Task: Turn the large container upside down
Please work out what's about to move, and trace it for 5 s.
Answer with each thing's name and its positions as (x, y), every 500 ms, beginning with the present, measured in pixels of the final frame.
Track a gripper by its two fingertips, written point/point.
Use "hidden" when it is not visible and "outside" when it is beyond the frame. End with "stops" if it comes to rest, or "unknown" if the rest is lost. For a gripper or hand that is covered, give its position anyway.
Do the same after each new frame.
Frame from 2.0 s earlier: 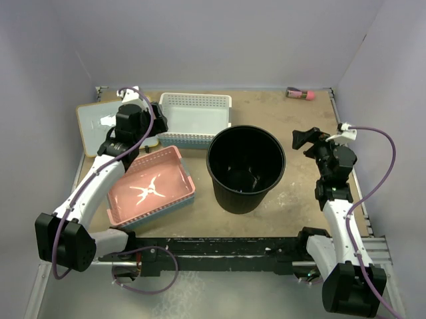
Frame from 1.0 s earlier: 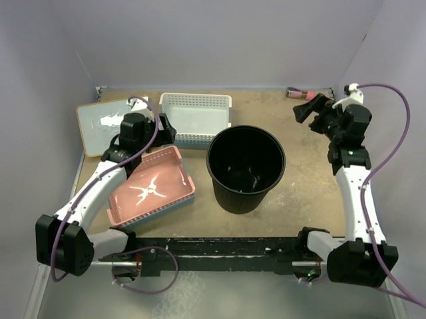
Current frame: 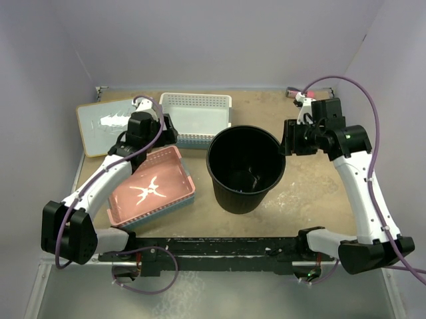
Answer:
large black bin: (244, 169) (254, 163) (262, 136) (267, 127) (267, 126) (271, 126) (315, 125) (277, 116) (268, 123) (268, 128) (270, 132)
robot's left gripper: (157, 136)/(177, 132) (157, 135)/(176, 132) (156, 134)/(175, 131) (154, 134)/(174, 131) (155, 133)/(175, 129) (155, 133)/(175, 129) (156, 134)/(176, 130) (155, 134)/(175, 130) (154, 134)/(174, 130) (158, 133)/(178, 129) (198, 104)/(215, 100)
robot's right gripper: (280, 150)/(292, 149) (290, 148)/(290, 148) (302, 128)/(302, 128) (296, 104)/(320, 109) (232, 121)/(252, 111) (244, 121)/(244, 121) (301, 101)/(301, 101) (289, 99)/(289, 99) (293, 119)/(293, 119) (291, 126)/(294, 139) (292, 132)/(298, 140)

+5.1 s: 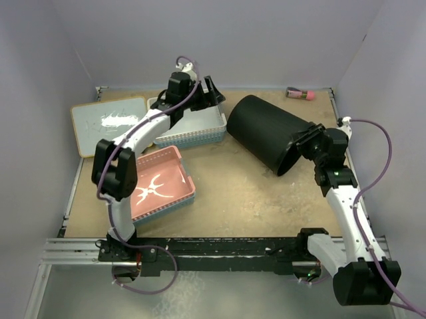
large black bin: (271, 134) (271, 136) (276, 130) (288, 126) (302, 133) (304, 130) (303, 129) (302, 127) (309, 127) (322, 124) (334, 122)
robot's left gripper: (209, 103)/(225, 98) (232, 116)/(246, 113) (244, 103)/(256, 100) (264, 85)/(274, 81) (299, 112)/(306, 111) (295, 110)/(302, 109) (273, 112)/(285, 113) (194, 95)/(212, 92) (184, 108)/(202, 105) (187, 114)/(206, 113) (198, 125)/(216, 134)
robot's right gripper: (294, 134)/(298, 140) (295, 139)/(297, 140) (299, 140)/(301, 142) (297, 151)/(298, 153) (285, 176)/(287, 181) (285, 174)/(289, 185) (271, 169)/(277, 178) (235, 156)/(248, 157) (257, 137)/(272, 138) (272, 127)/(288, 130) (257, 137)/(274, 139)

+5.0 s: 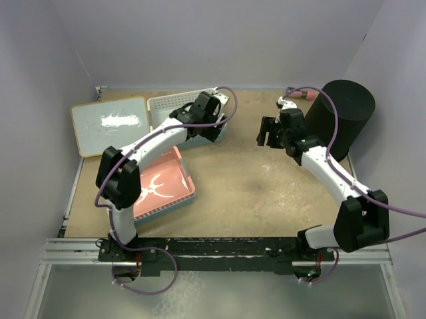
white perforated basket: (188, 116) (188, 116) (187, 114) (198, 106) (239, 96) (262, 107) (266, 125) (269, 142) (268, 152) (267, 154) (267, 143)
robot's left gripper: (196, 124)/(213, 135) (187, 124)/(197, 133) (195, 130)/(196, 132) (210, 105)/(211, 106) (243, 95)/(245, 95) (270, 108)/(270, 107) (265, 126)/(264, 125) (256, 136)/(256, 133) (235, 142)/(245, 138) (217, 126)/(230, 127) (201, 125)/(216, 127)
robot's right gripper: (258, 138)/(275, 140) (259, 141)/(276, 142) (259, 142)/(276, 144) (263, 141)/(280, 143) (297, 124)/(318, 131) (325, 117)/(348, 127) (319, 117)/(342, 126) (317, 117)/(340, 125) (282, 136)/(303, 137) (265, 186)/(283, 188) (258, 170)/(275, 176)

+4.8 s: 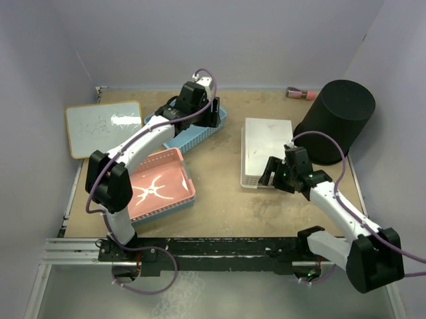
white perforated basket: (267, 154) (267, 124) (268, 113) stops
blue perforated basket: (186, 121) (186, 121) (186, 121) (188, 119) (211, 108) (250, 135) (262, 164) (258, 178) (266, 189) (270, 199) (268, 198)
robot's left gripper: (205, 120)/(220, 121) (196, 132)/(211, 134) (194, 125)/(208, 129) (205, 133)/(207, 134) (227, 109)/(229, 109) (254, 129)/(255, 128) (259, 155)/(259, 154) (258, 163)/(257, 161) (250, 162)/(250, 154) (239, 142)/(248, 140) (193, 120)/(208, 120)
robot's right gripper: (260, 181)/(276, 186) (255, 137)/(272, 143) (259, 132)/(275, 138) (269, 141)/(287, 147) (277, 136)/(296, 142) (304, 122)/(326, 131) (305, 123)/(328, 131) (305, 123)/(328, 131) (304, 123)/(327, 131) (289, 135)/(311, 140) (254, 164)/(270, 174)

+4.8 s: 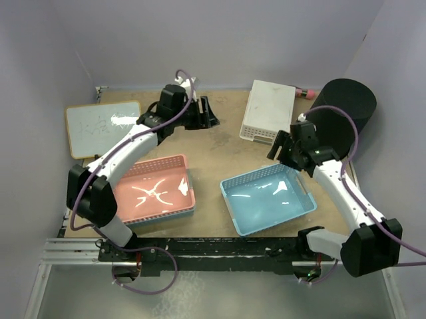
blue perforated basket: (268, 198) (268, 198) (263, 188) (225, 162) (219, 165) (233, 170) (230, 179) (231, 185) (228, 185) (220, 182) (216, 181)
robot's left gripper: (206, 124)/(219, 123) (186, 123)/(201, 123) (177, 125)/(194, 126) (162, 118)/(179, 119) (166, 119)/(183, 120) (170, 121)/(187, 122) (173, 121)/(189, 122) (180, 121)/(195, 122) (197, 142)/(212, 143) (196, 140)/(211, 141) (191, 132)/(206, 133)
robot's right gripper: (269, 155)/(286, 162) (249, 168)/(260, 177) (246, 167)/(246, 167) (217, 148)/(218, 148) (218, 152)/(218, 152) (243, 160)/(243, 161) (252, 172)/(253, 175) (259, 180)/(267, 187) (249, 175)/(258, 180) (232, 141)/(241, 144) (222, 193)/(231, 186)

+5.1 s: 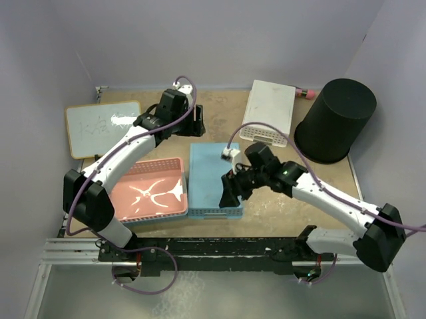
blue perforated basket: (216, 181) (213, 158) (210, 136) (205, 116) (203, 106) stops
pink perforated basket: (143, 191) (143, 191) (143, 191) (143, 191) (143, 191) (143, 191) (142, 187) (157, 175) (195, 154) (244, 139) (259, 147)
blue perforated basket: (144, 195) (144, 195) (144, 195) (144, 195) (144, 195) (144, 195) (143, 193) (145, 189) (148, 187) stops
robot's left gripper: (189, 129)/(204, 130) (171, 118)/(187, 117) (160, 118)/(178, 116) (158, 121)/(175, 119) (150, 135)/(171, 133) (171, 162)/(193, 163) (184, 178)/(187, 177) (184, 159)/(186, 159) (214, 137)/(217, 137) (266, 126)/(268, 126) (264, 125)/(265, 124)
robot's right gripper: (220, 205)/(228, 196) (215, 227)/(223, 216) (203, 170)/(216, 163) (188, 145)/(201, 140) (190, 133)/(203, 129) (225, 139)/(243, 136) (254, 134)/(274, 135) (254, 135)/(274, 136) (274, 120)/(296, 125) (320, 102)/(344, 116) (320, 102)/(345, 115)

